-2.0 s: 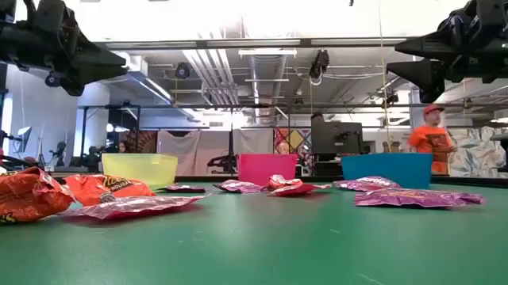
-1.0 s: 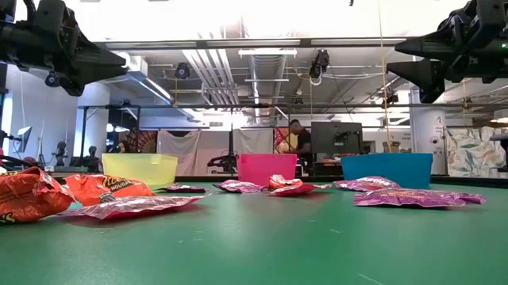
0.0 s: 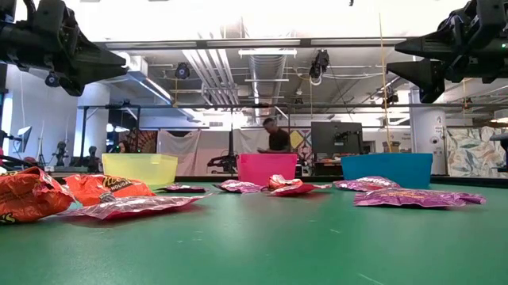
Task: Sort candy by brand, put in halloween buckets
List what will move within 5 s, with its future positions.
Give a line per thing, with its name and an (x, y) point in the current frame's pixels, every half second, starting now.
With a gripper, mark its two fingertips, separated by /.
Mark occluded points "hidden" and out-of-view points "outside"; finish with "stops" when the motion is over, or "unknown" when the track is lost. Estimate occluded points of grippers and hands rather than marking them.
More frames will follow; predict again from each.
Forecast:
small purple candy packet: (375, 183) (375, 183) (375, 183) (375, 183) (375, 183) (375, 183) (375, 183) (375, 183) (378, 182) (335, 120) hidden
robot's left gripper: (126, 71)/(125, 64) (126, 70)/(125, 64) (126, 71)/(125, 64) (126, 70)/(125, 64) (143, 24)/(139, 11) (169, 23)/(167, 11) (185, 48)/(186, 43) (183, 51)/(185, 47) (185, 58)/(188, 54) (188, 63)/(191, 58) (198, 38)/(200, 30)
robot's right gripper: (394, 59)/(387, 74) (394, 59)/(387, 74) (394, 59)/(387, 74) (394, 59)/(387, 74) (378, 41)/(373, 57) (389, 85)/(393, 94) (373, 123)/(384, 129) (381, 174)/(394, 172) (387, 188)/(389, 188) (365, 130)/(365, 130) (280, 91)/(280, 91)

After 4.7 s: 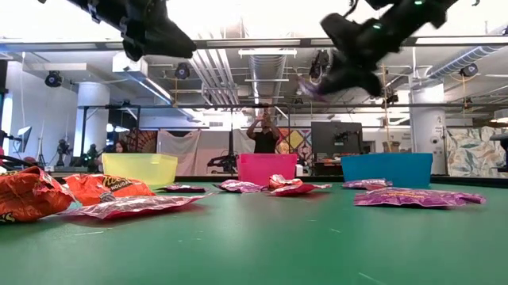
flat purple candy packet: (182, 189) (182, 189) (182, 189) (182, 189) (182, 189) (182, 189) (204, 192) (226, 195) (235, 196) (230, 197) (221, 197)
robot's left gripper: (192, 53)/(195, 48) (197, 41)/(199, 33) (200, 51)/(202, 45) (194, 84)/(193, 79) (187, 155)/(184, 157) (177, 188)/(174, 192) (176, 185)/(176, 186) (204, 100)/(204, 100) (202, 108)/(202, 108) (196, 30)/(196, 30) (186, 9)/(186, 9)
robot's right gripper: (311, 91)/(312, 92) (275, 112)/(275, 112) (258, 133)/(264, 134) (280, 96)/(285, 99) (304, 78)/(309, 88) (301, 86)/(306, 96) (300, 85)/(306, 95) (278, 78)/(279, 85) (253, 127)/(253, 132) (232, 187)/(236, 186) (224, 206)/(228, 204)

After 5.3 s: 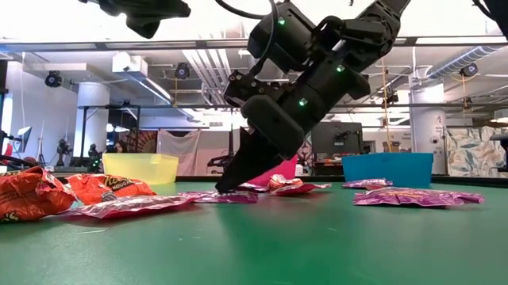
flat purple candy packet: (217, 197) (245, 198) (245, 198) (245, 198) (245, 198) (240, 192) (242, 168) (244, 143) (260, 133) (270, 138) (271, 142)
robot's left gripper: (186, 10)/(186, 10) (170, 85)/(170, 85) (205, 146)/(205, 146) (211, 195)/(211, 195) (205, 212)/(205, 212) (209, 214)/(209, 214) (210, 213)/(210, 213) (192, 156)/(192, 156) (193, 70)/(193, 70) (192, 60)/(192, 60) (193, 72)/(193, 72)
robot's right gripper: (227, 206)/(227, 205) (256, 161)/(256, 161) (311, 171)/(311, 171) (293, 180)/(293, 180) (271, 185)/(289, 199) (250, 188)/(271, 205) (260, 199)/(262, 201) (260, 163)/(260, 163) (270, 123)/(271, 123) (278, 142)/(278, 142) (277, 141)/(279, 142)

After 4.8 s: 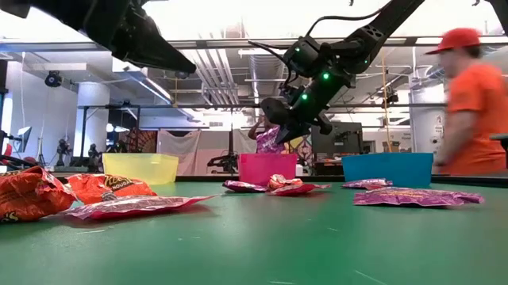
robot's left gripper: (193, 69)/(193, 69) (194, 72)/(194, 72) (200, 59)/(200, 59) (202, 54)/(202, 54) (202, 54)/(202, 54) (202, 57)/(202, 57) stops
robot's right gripper: (278, 142)/(278, 142) (274, 138)/(281, 139) (292, 142)/(300, 148) (288, 164)/(297, 168) (287, 184)/(294, 186) (287, 184)/(287, 184) (283, 163)/(283, 163) (279, 168)/(283, 170) (267, 166)/(284, 171) (270, 185)/(286, 186) (271, 190)/(283, 190)

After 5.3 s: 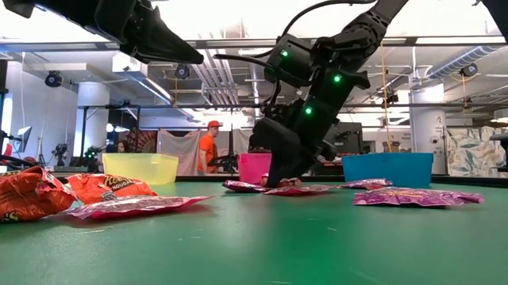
crumpled orange candy packet: (281, 182) (278, 167) (282, 134) (303, 127) hidden hidden hidden hidden hidden hidden hidden
robot's left gripper: (201, 59)/(201, 59) (201, 59)/(201, 59) (201, 59)/(201, 59) (201, 60)/(201, 60) (201, 60)/(201, 60) (201, 60)/(201, 60) (109, 67)/(109, 67) (14, 94)/(14, 94) outside outside outside
robot's right gripper: (270, 186)/(280, 186) (269, 170)/(276, 171) (273, 130)/(279, 132) (313, 125)/(319, 124) (364, 125)/(370, 122) (362, 133)/(374, 129) (337, 127)/(349, 126) (307, 101)/(319, 107) (300, 96)/(313, 103) (299, 95)/(311, 102) (297, 106)/(310, 112)

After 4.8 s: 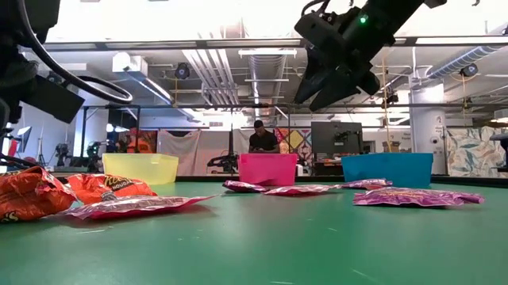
red candy packet: hidden hidden (24, 169) (98, 139) (143, 128) (144, 139) hidden hidden hidden hidden hidden
shiny pink candy packet: hidden hidden hidden hidden hidden hidden hidden hidden hidden (433, 190) (417, 190)
robot's left gripper: outside outside outside (143, 97)/(143, 97) (147, 129)/(147, 129) (140, 142)/(143, 143) (149, 123)/(156, 125) (182, 66)/(178, 63) (187, 61)/(183, 57) (193, 52)/(190, 47) (194, 52)/(191, 47)
robot's right gripper: (298, 102)/(311, 108) (296, 108)/(309, 114) (296, 109)/(309, 114) (296, 109)/(308, 114) (296, 112)/(308, 115) (297, 120)/(309, 122) (296, 124)/(308, 128) (303, 107)/(313, 123) (416, 157)/(426, 160) (381, 191)/(392, 192) (383, 210)/(387, 208)

